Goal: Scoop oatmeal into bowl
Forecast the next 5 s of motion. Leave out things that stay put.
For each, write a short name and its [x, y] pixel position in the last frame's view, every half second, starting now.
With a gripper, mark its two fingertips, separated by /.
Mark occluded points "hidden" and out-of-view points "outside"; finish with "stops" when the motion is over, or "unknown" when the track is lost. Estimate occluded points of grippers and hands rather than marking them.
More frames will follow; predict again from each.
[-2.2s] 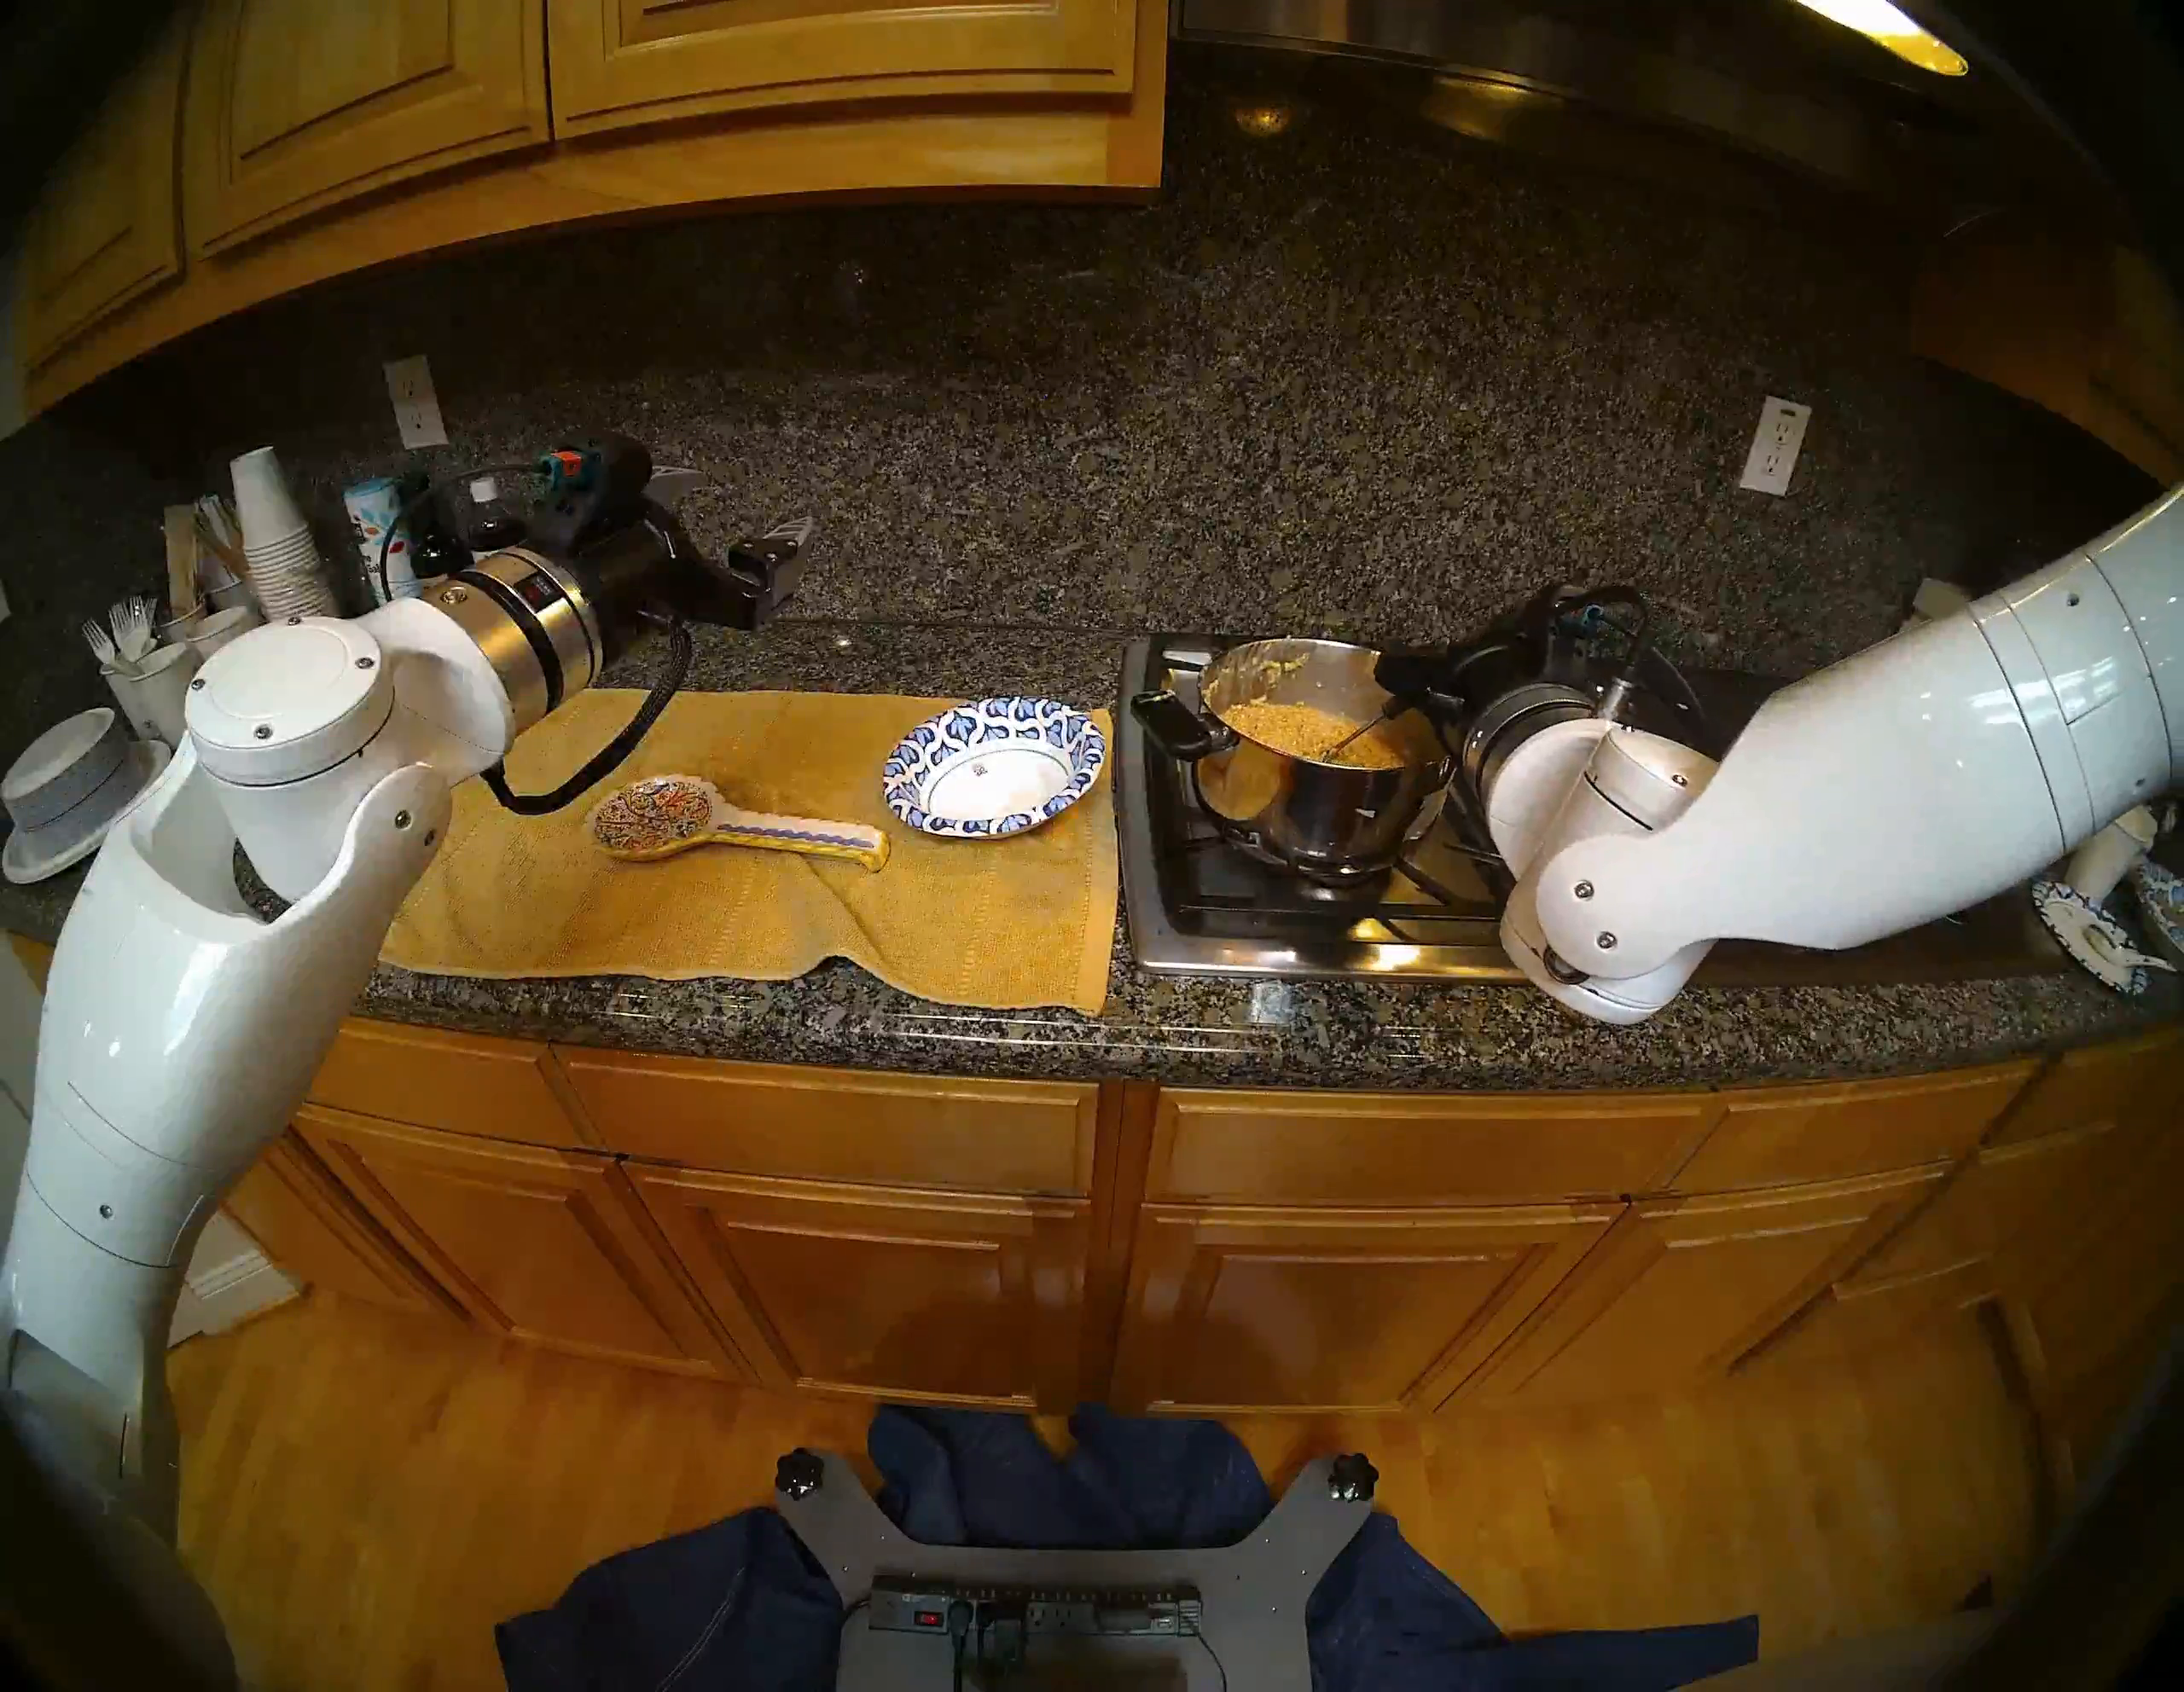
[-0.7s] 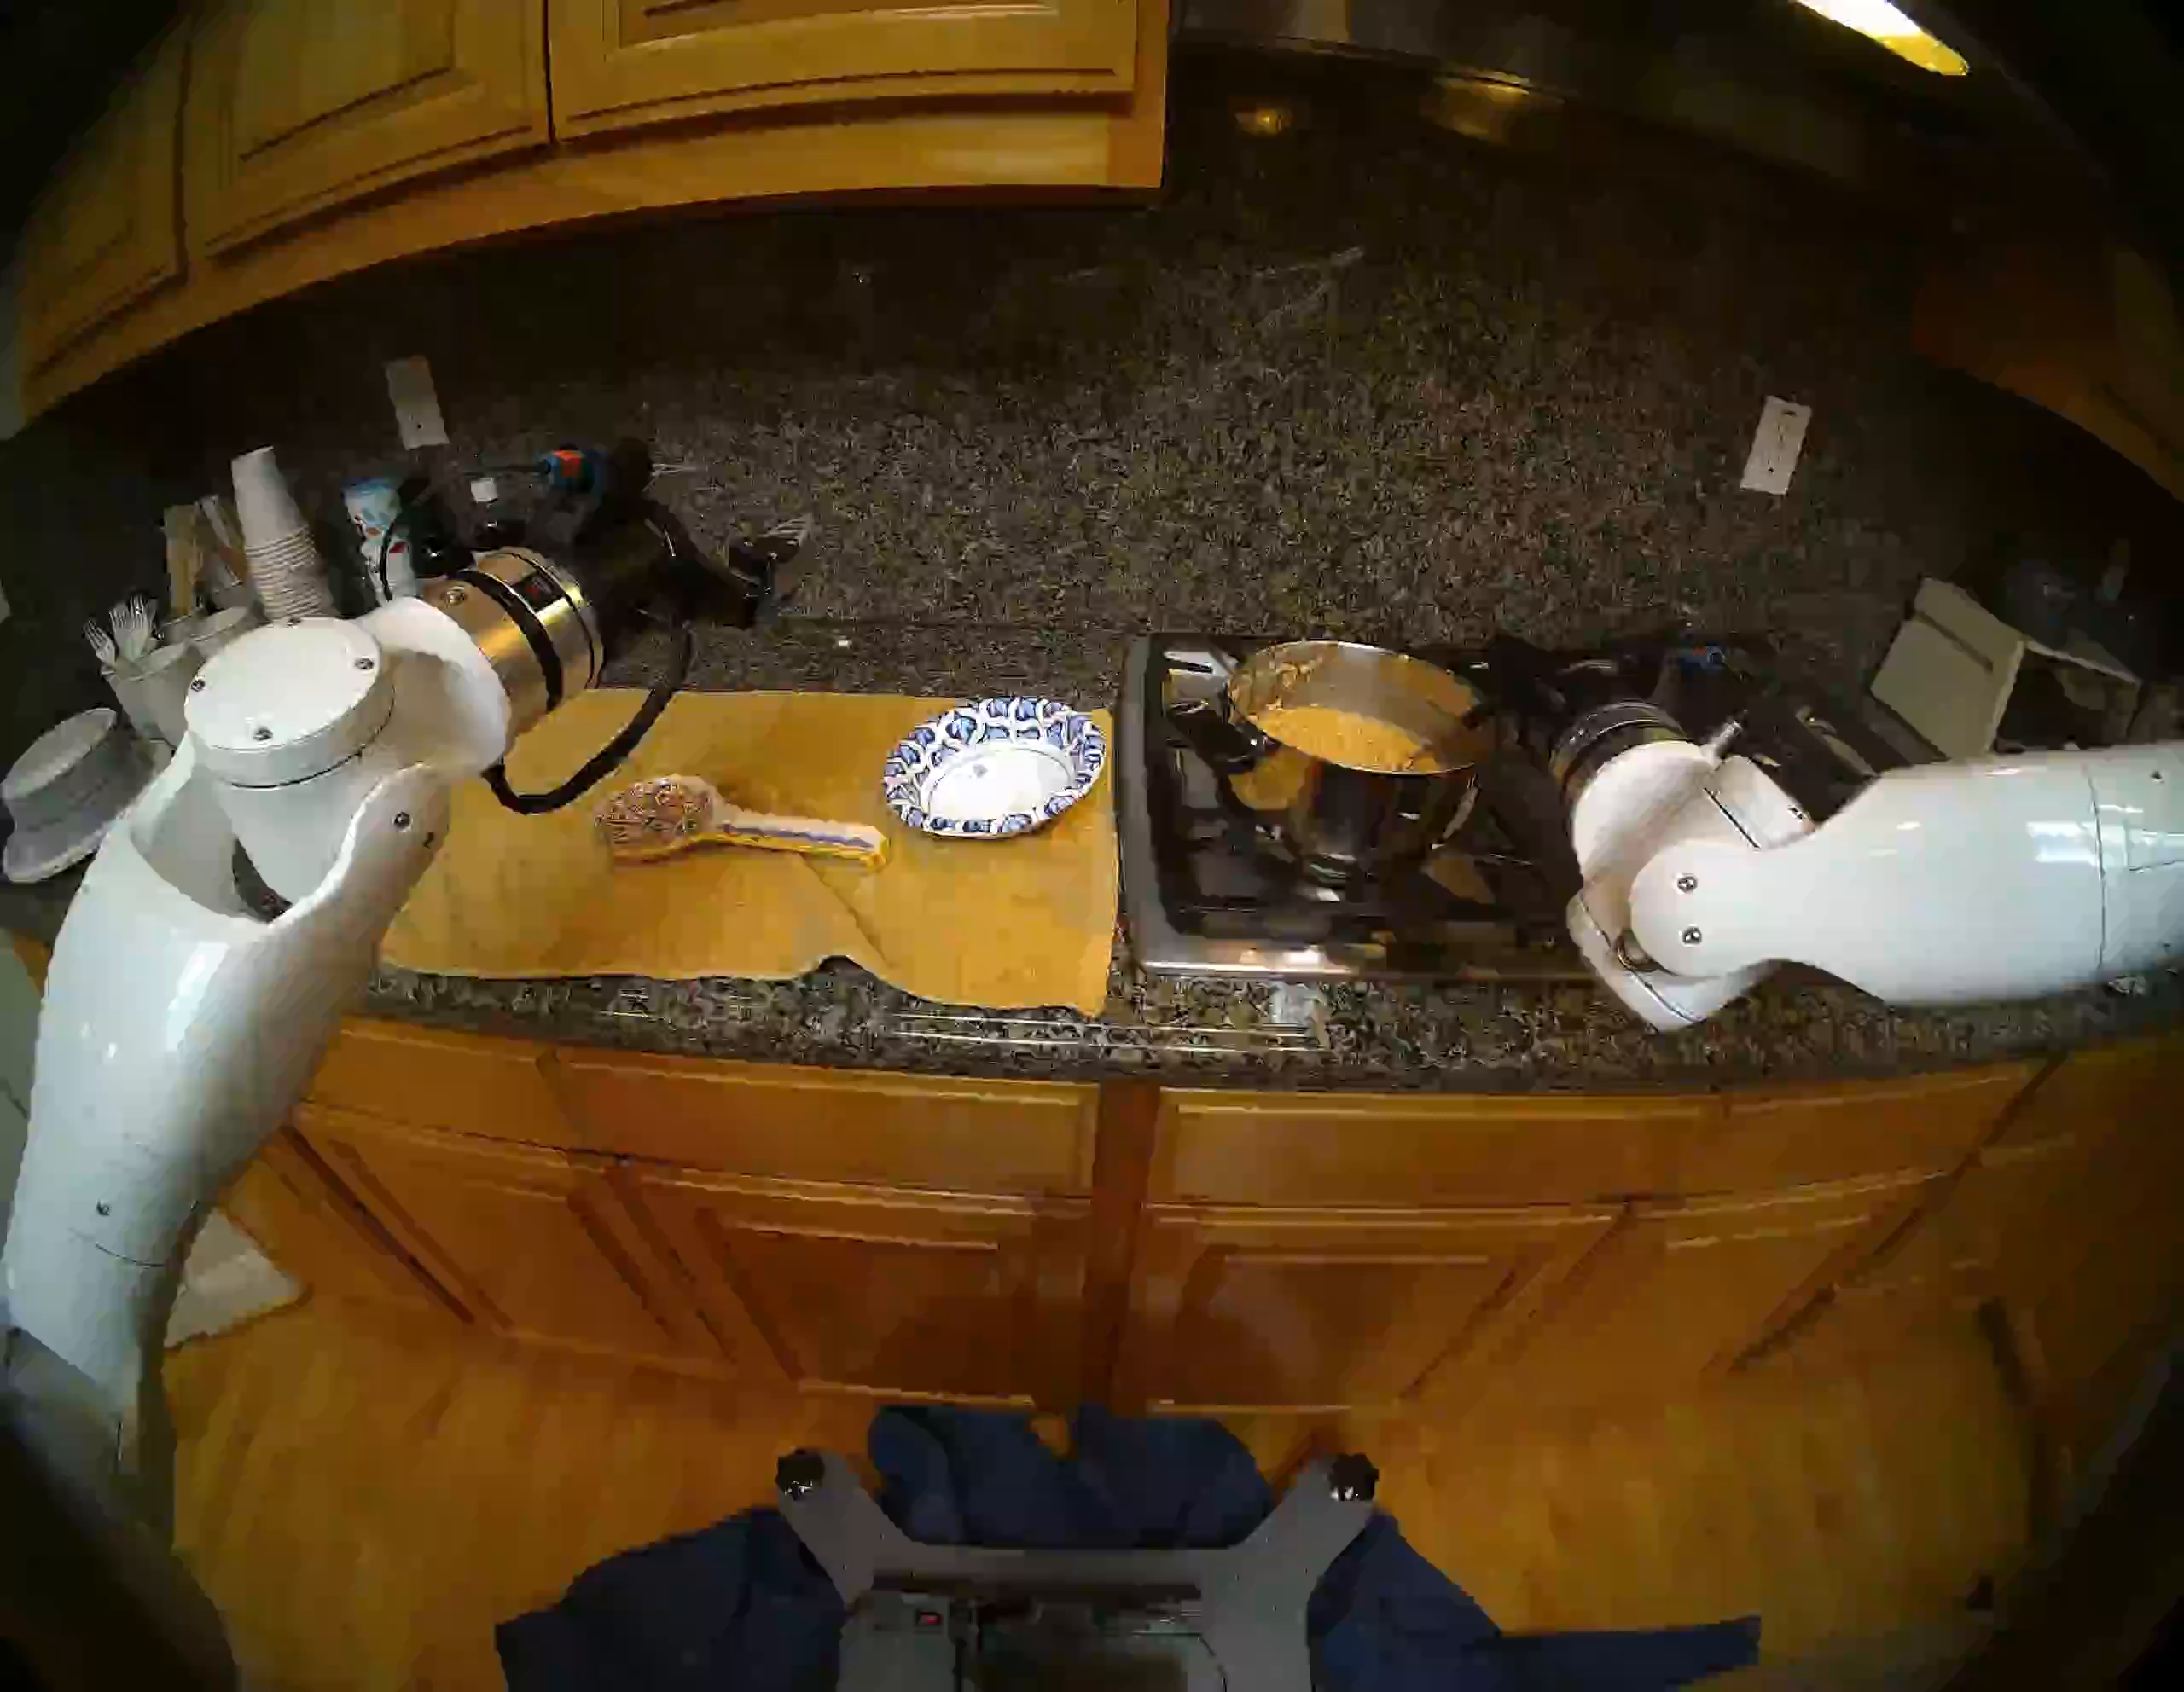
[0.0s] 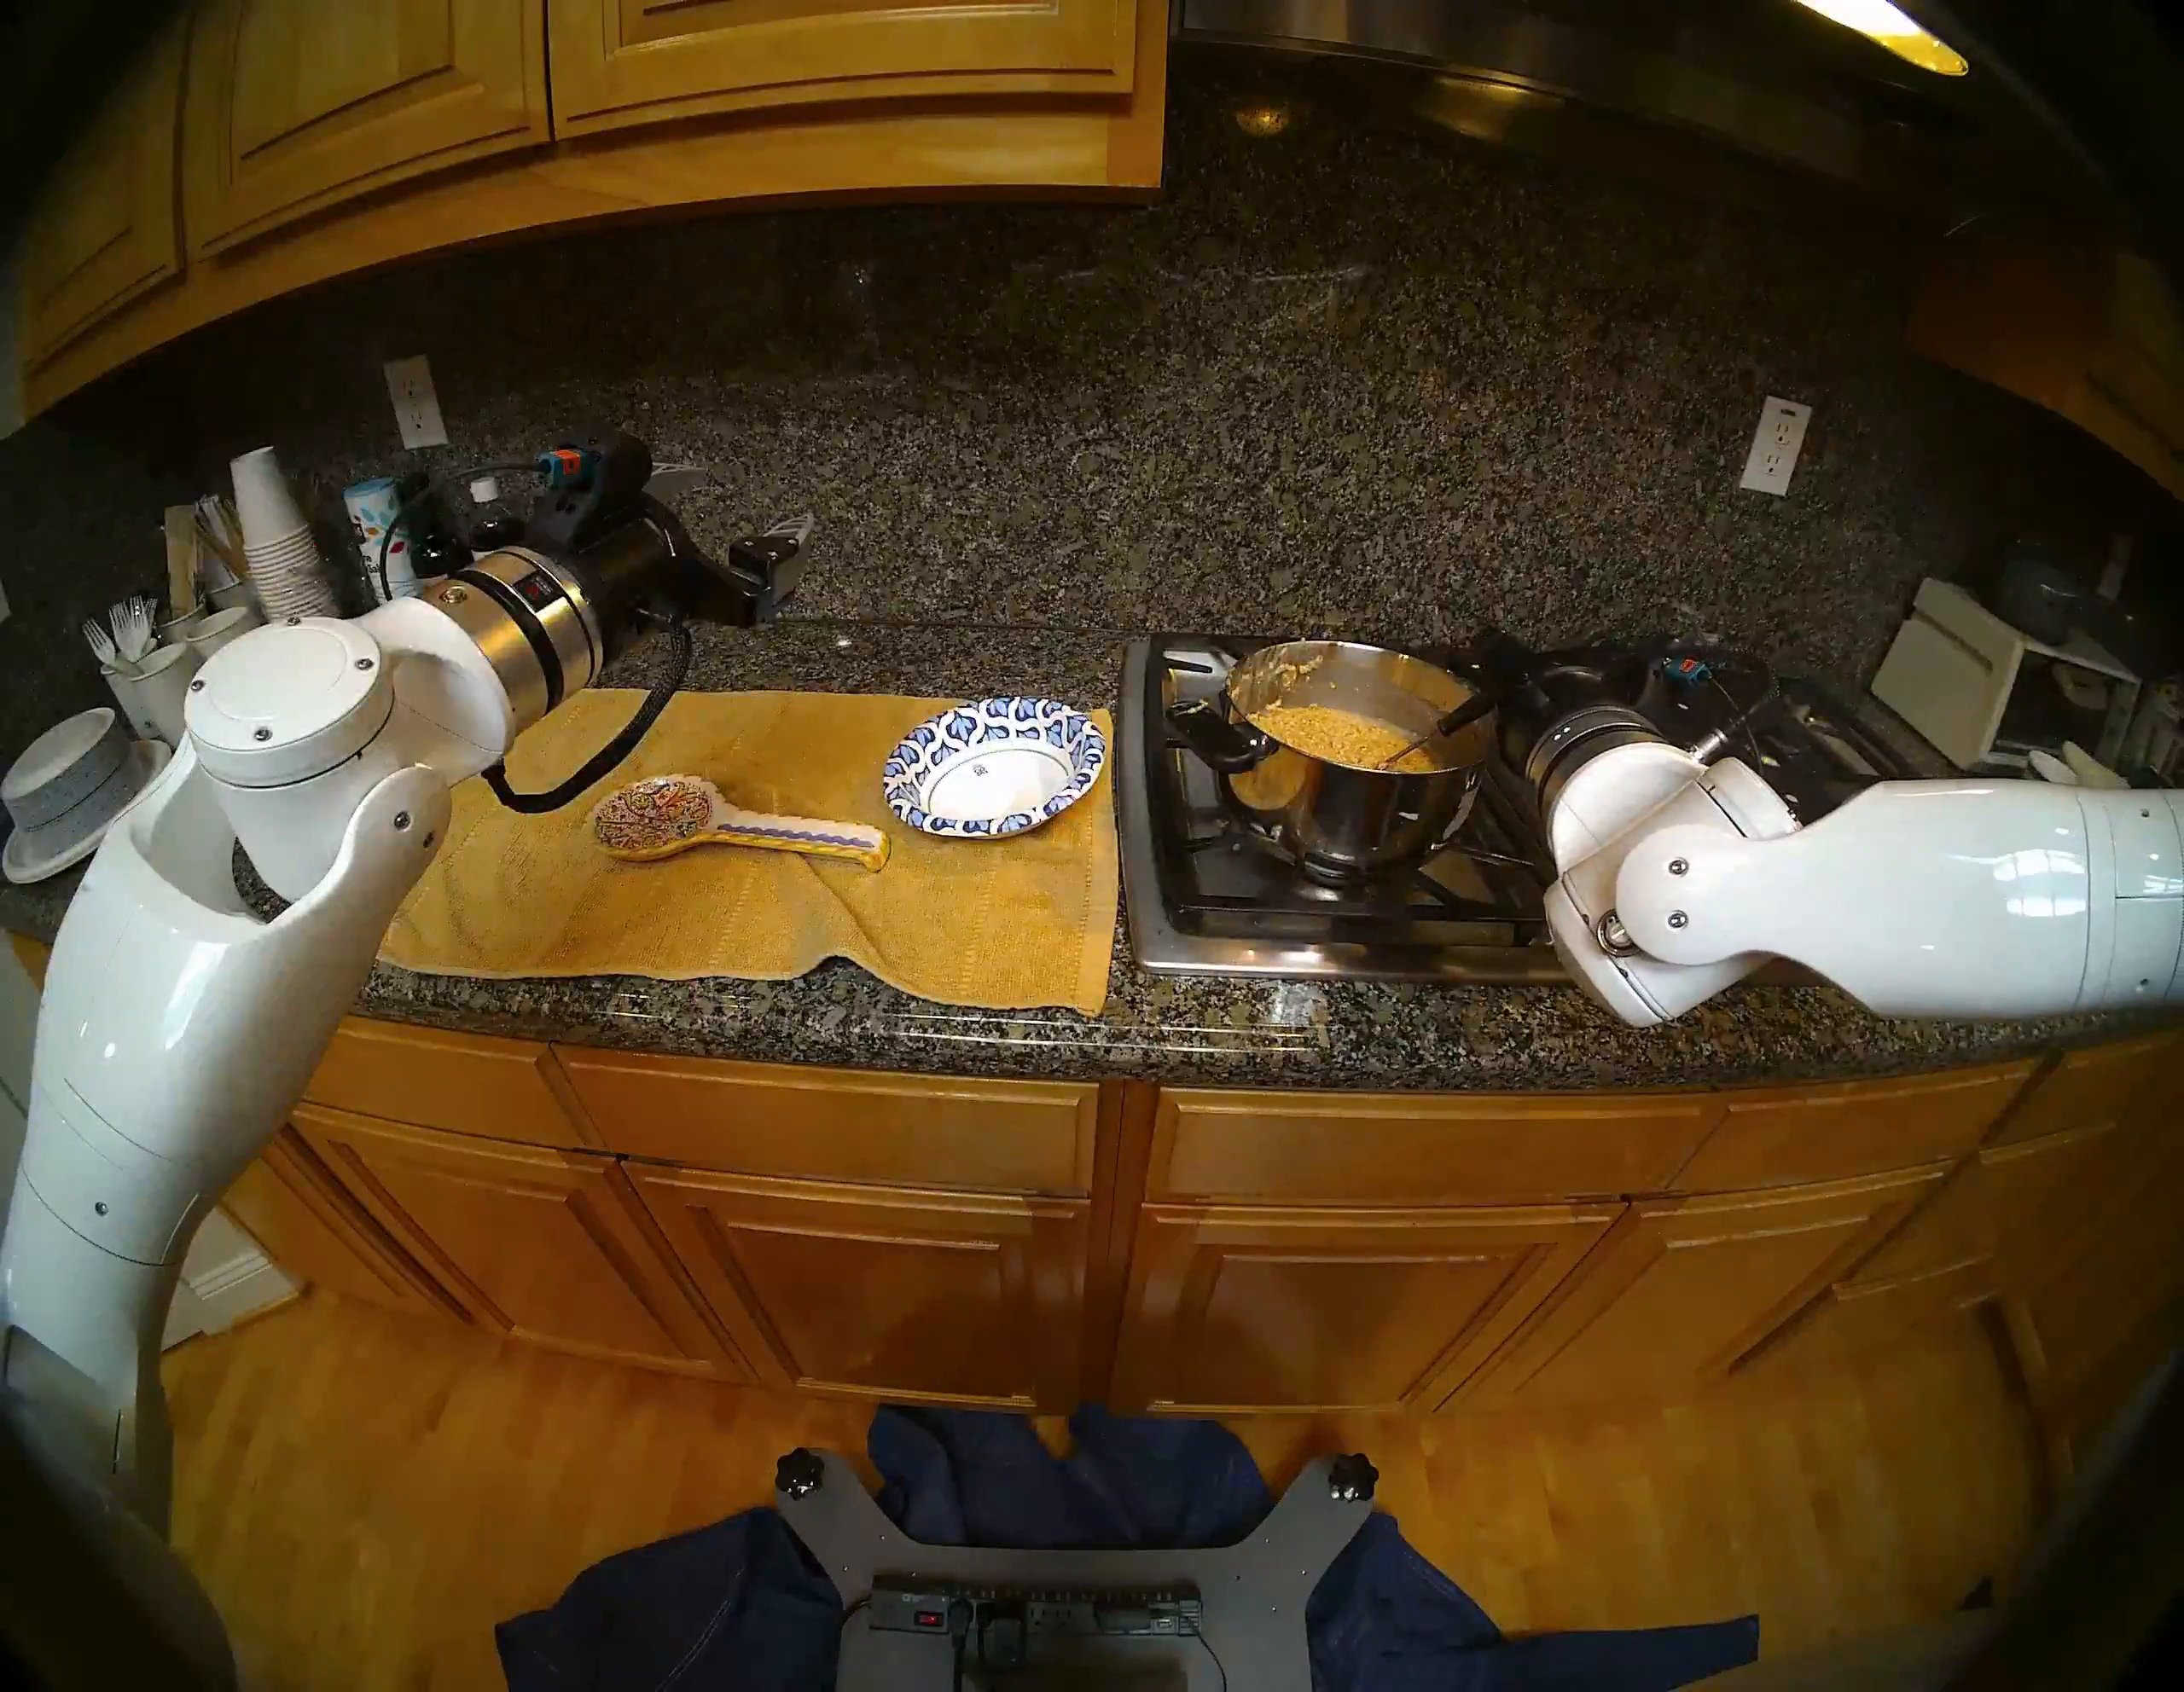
metal serving spoon with black handle: [1460, 720] [1463, 717] [1466, 710] [1460, 705] [1451, 701] [1445, 691] [1450, 692] [1457, 703] [1452, 701] [1430, 686] [1408, 677]
robot's right gripper: [1536, 689]/[1534, 687] [1548, 687]/[1546, 684] [1551, 670]/[1549, 667] [1542, 684]/[1540, 681] [1527, 679]/[1525, 676] [1522, 640]/[1521, 636] [1535, 640]/[1534, 636] [1545, 659]/[1545, 655] [1553, 665]/[1553, 661] [1515, 619]/[1514, 615] [1499, 615]/[1499, 610]

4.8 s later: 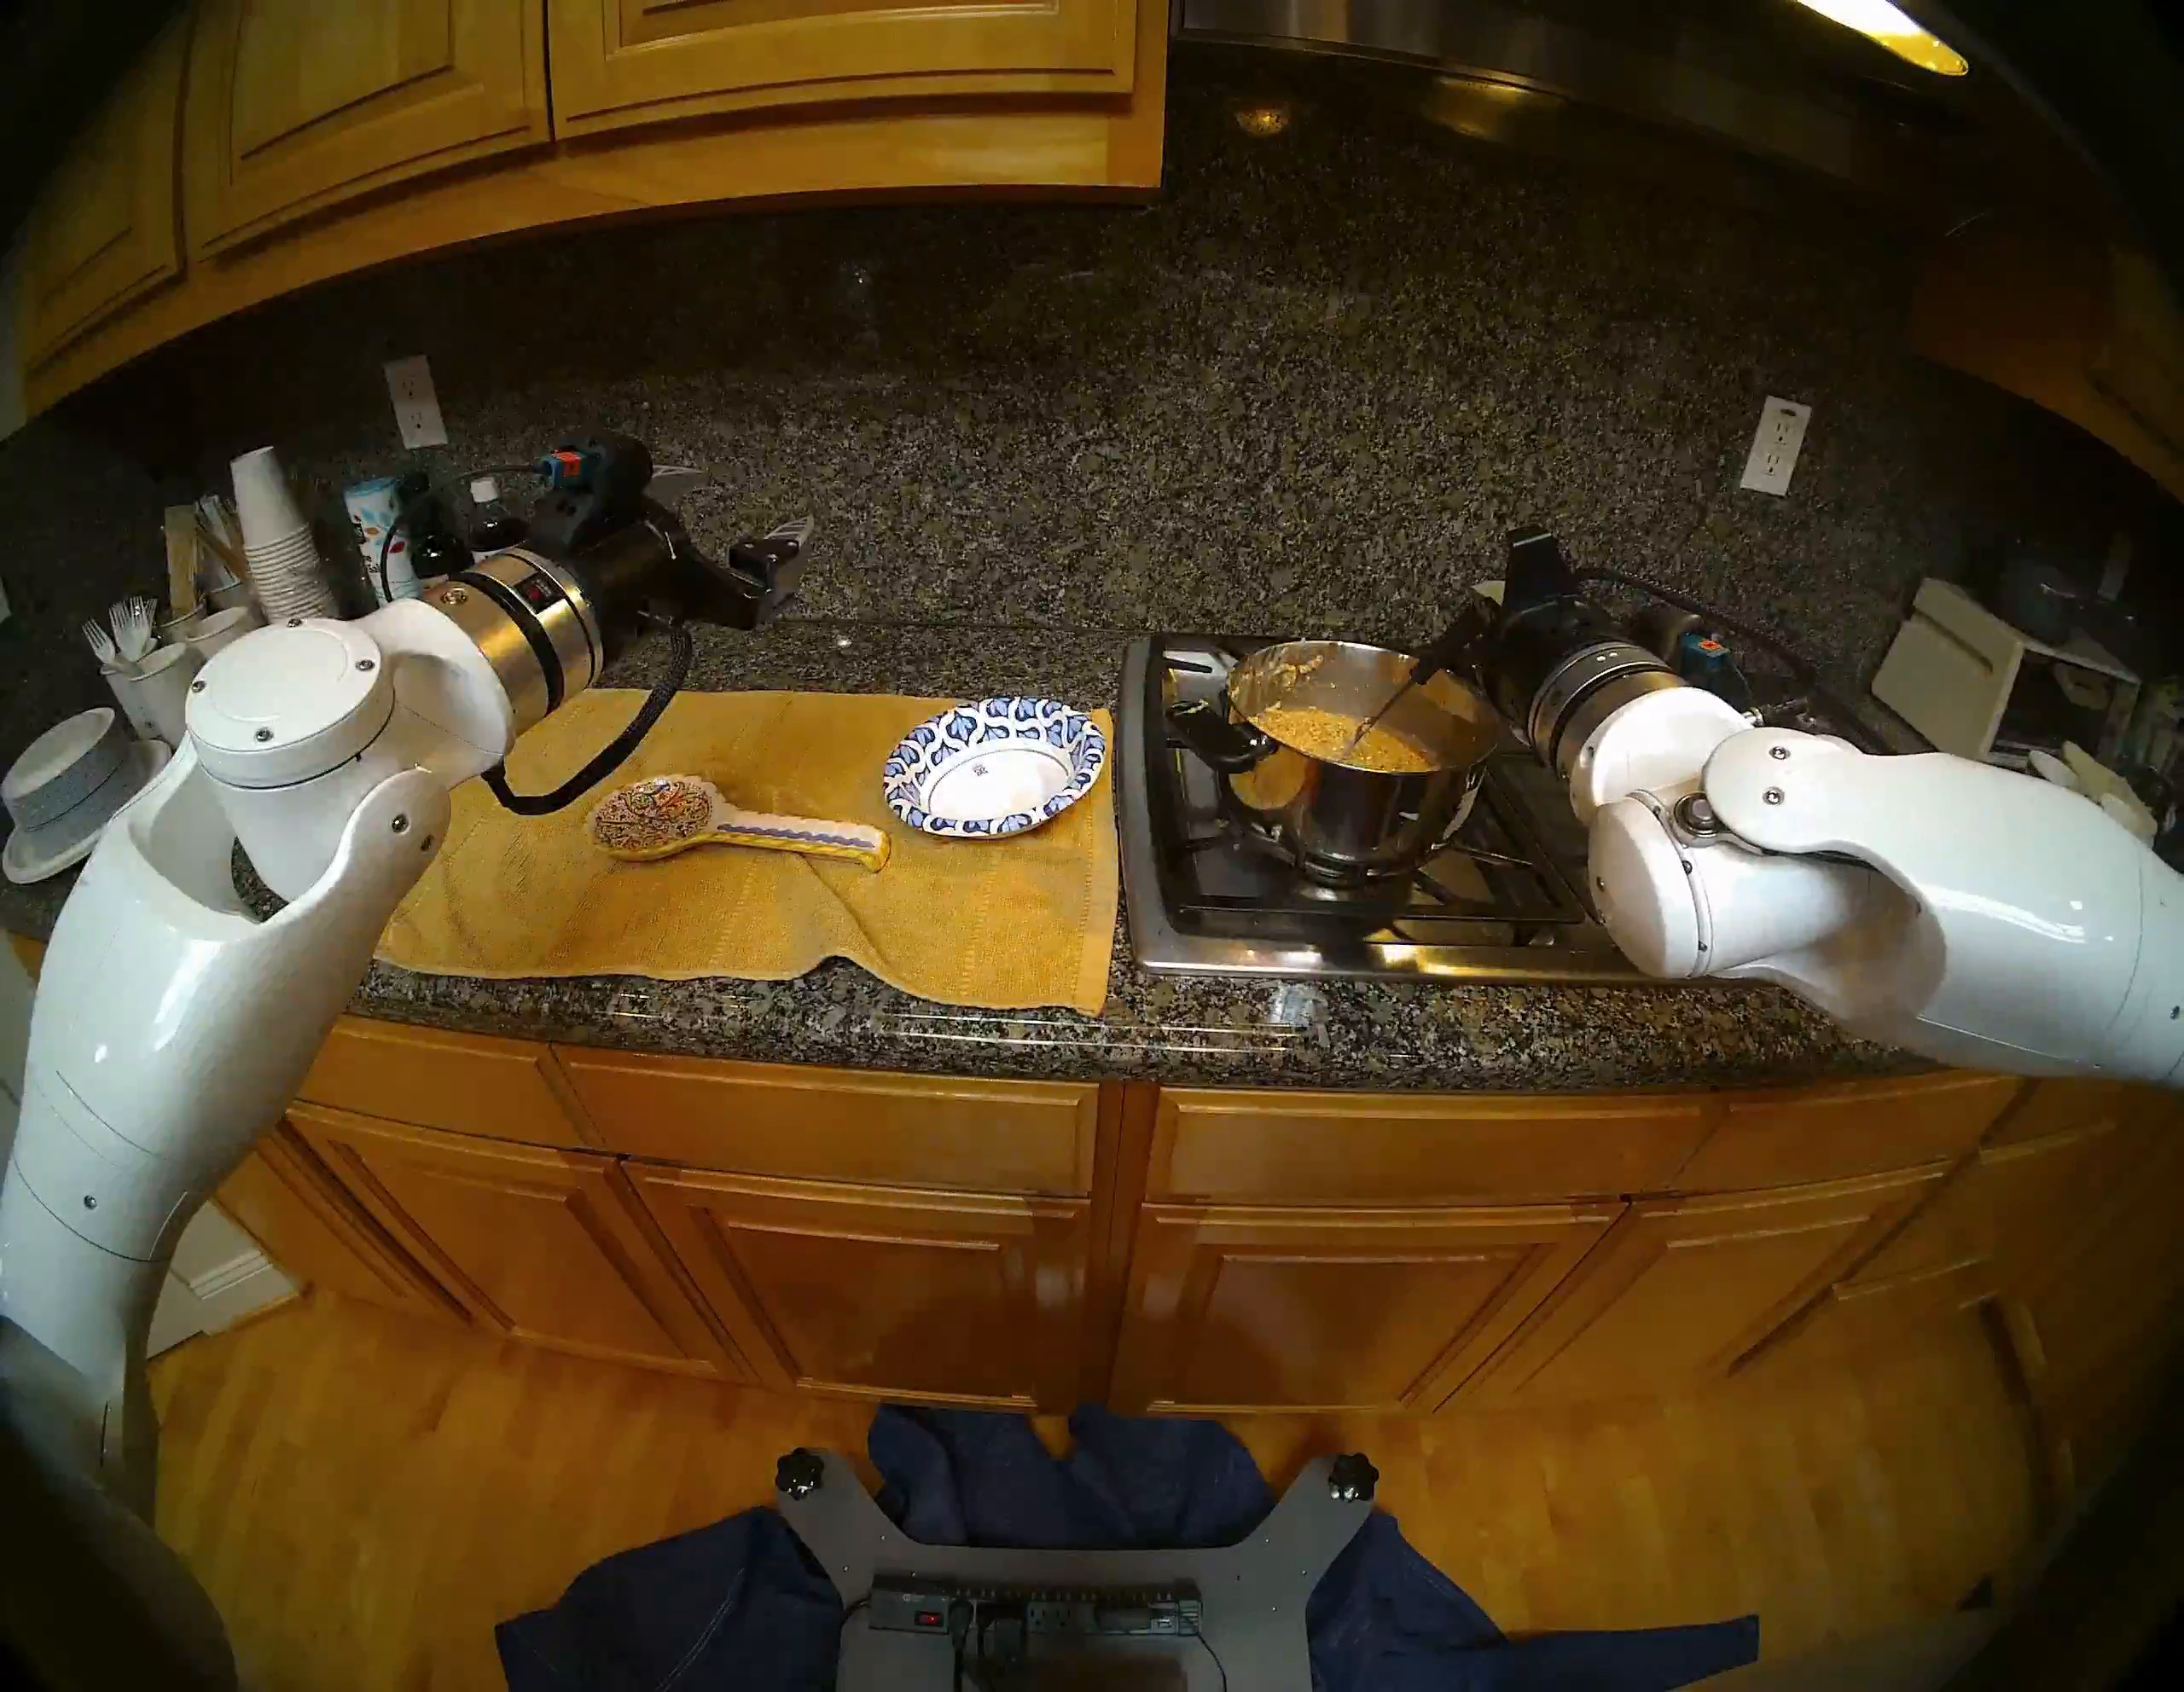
metal serving spoon with black handle: [1416, 679] [1396, 675] [1433, 706] [1478, 679] [1460, 634] [1454, 645] [1443, 597] [1331, 580] [1203, 631] [1112, 663] [1078, 665]
portion of oatmeal: [1321, 737] [1314, 737] [1317, 737] [1338, 733] [1307, 641] [1300, 652] [1283, 607] [1167, 590] [1050, 641] [970, 675] [947, 684]
robot's right gripper: [1510, 614]/[1510, 610] [1484, 614]/[1484, 610] [1530, 658]/[1531, 654] [1579, 629]/[1580, 625] [1585, 596]/[1585, 592] [1577, 614]/[1578, 609] [1572, 572]/[1573, 567] [1468, 548]/[1470, 544] [1315, 586]/[1316, 582] [1217, 638]/[1217, 634] [1187, 622]/[1188, 617]

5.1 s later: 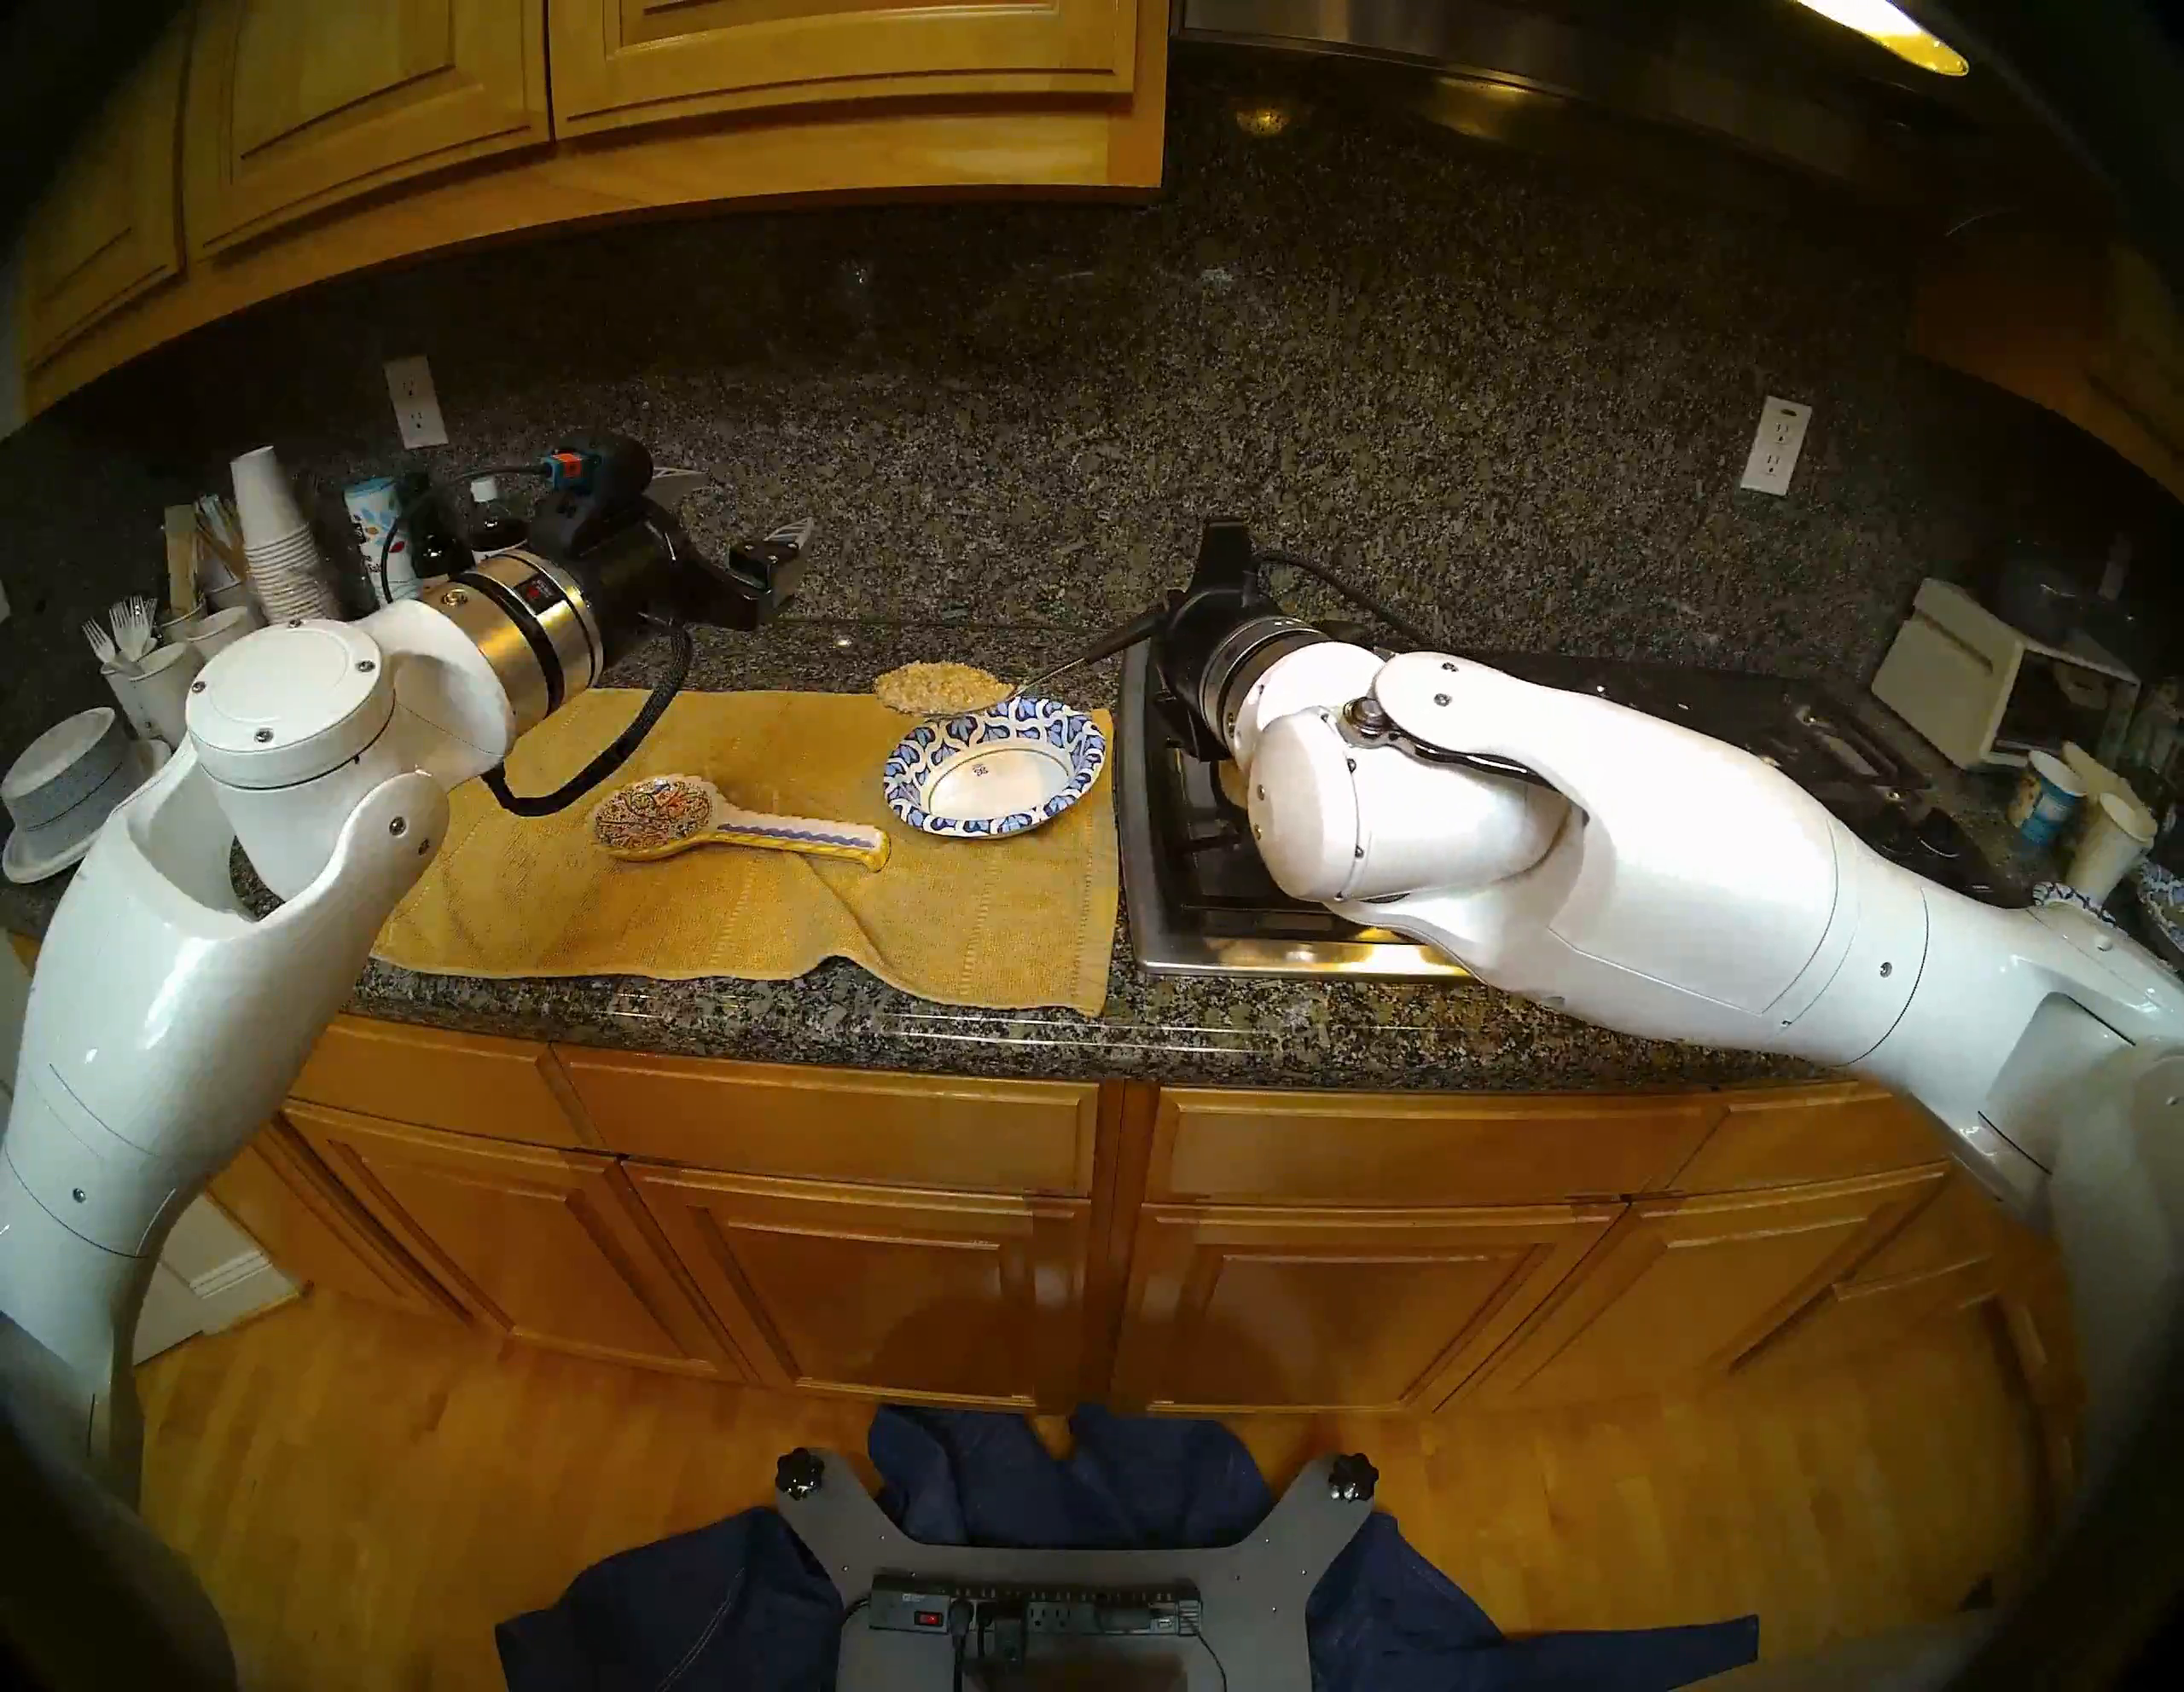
metal serving spoon with black handle: [1071, 665] [1082, 652] [1092, 638] [1102, 624] [1133, 652] [1113, 639] [1092, 627] [1071, 614] [1081, 633] [1086, 649] [1075, 652]
portion of oatmeal: [942, 686] [962, 684] [983, 683] [1003, 682] [1044, 720] [1033, 721] [1021, 722] [1010, 723] [1025, 740] [1036, 756] [1031, 767]
robot's right gripper: [1190, 615]/[1190, 611] [1238, 572]/[1239, 568] [1242, 544]/[1242, 540] [1220, 548]/[1219, 544] [1230, 576]/[1228, 573] [1206, 545]/[1204, 542] [1167, 520]/[1164, 518] [1155, 530]/[1152, 528] [1166, 547]/[1164, 545] [1147, 561]/[1144, 560] [1134, 563]/[1131, 563]

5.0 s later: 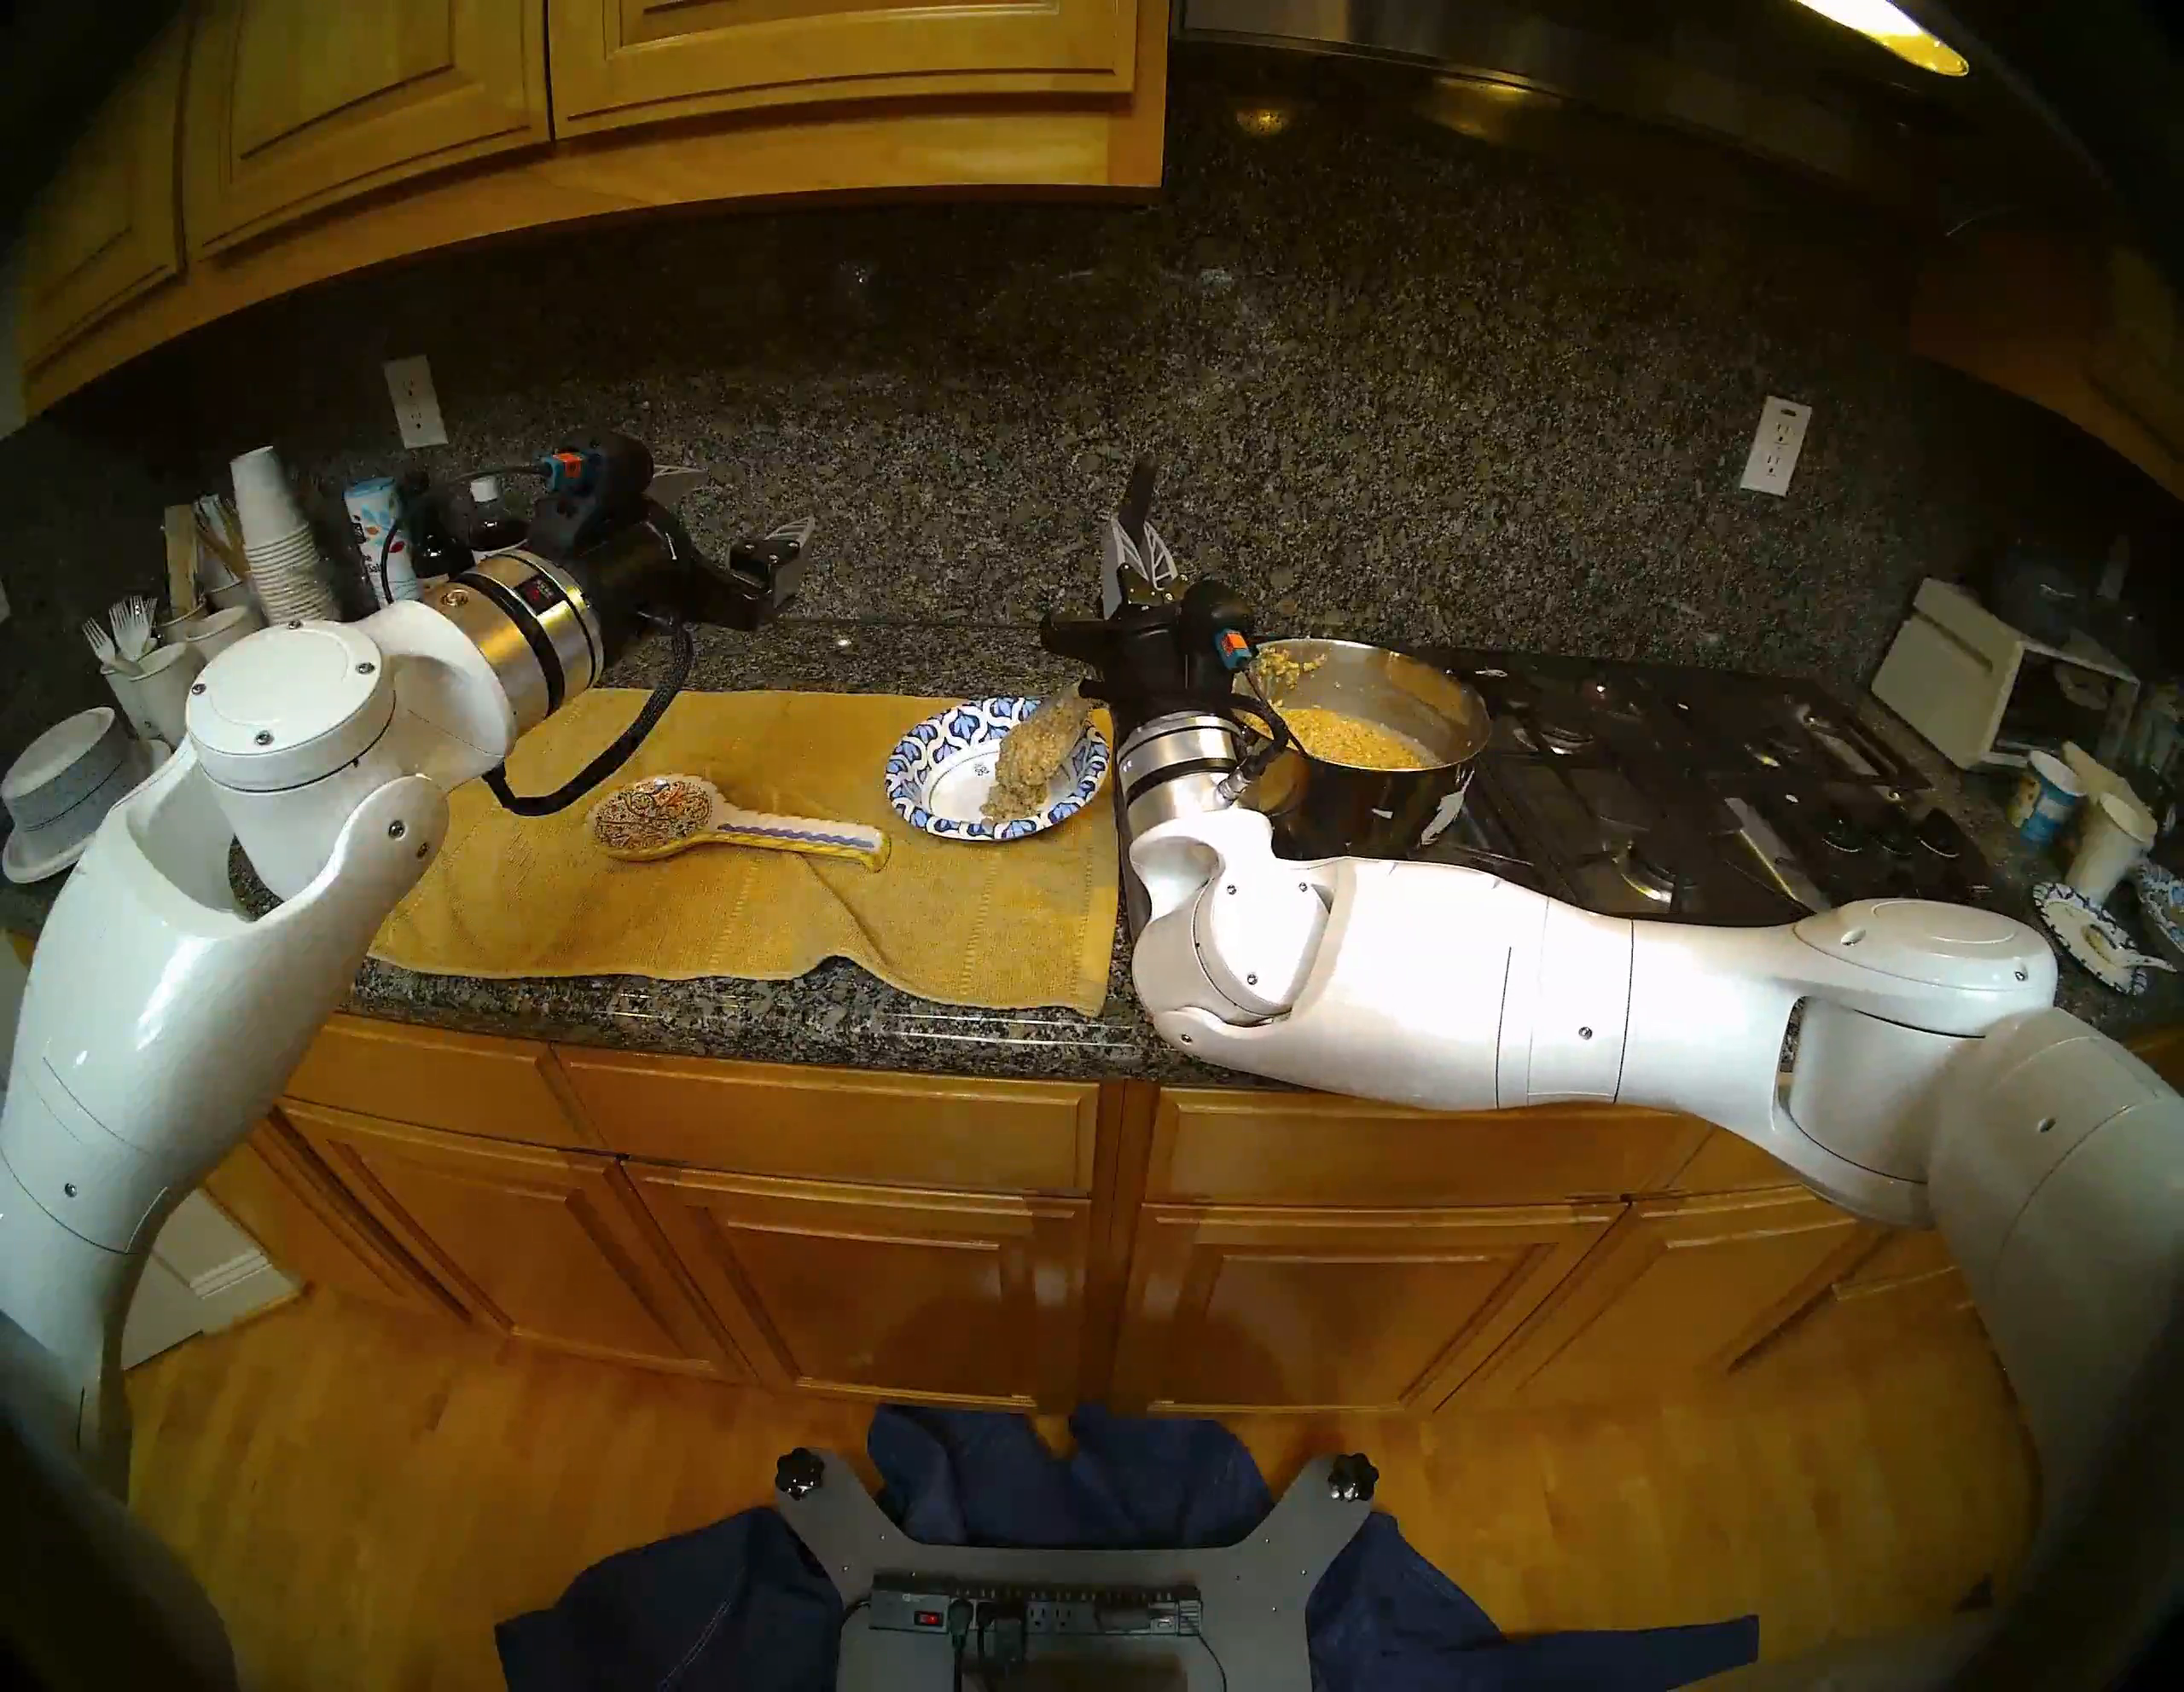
metal serving spoon with black handle: [1075, 652] [1065, 638] [1061, 636] [1055, 634] [1035, 636] [1007, 644] [990, 655] [990, 628] stops
robot's right gripper: [1134, 563]/[1131, 563] [1117, 553]/[1113, 553] [1121, 551]/[1118, 551] [1092, 547]/[1089, 547] [1071, 541]/[1068, 542] [1034, 556]/[1031, 557] [1015, 571]/[1011, 573] [1021, 525]/[1018, 527] [1010, 567]/[1007, 568] [1020, 518]/[1016, 520] [994, 615]/[992, 616]

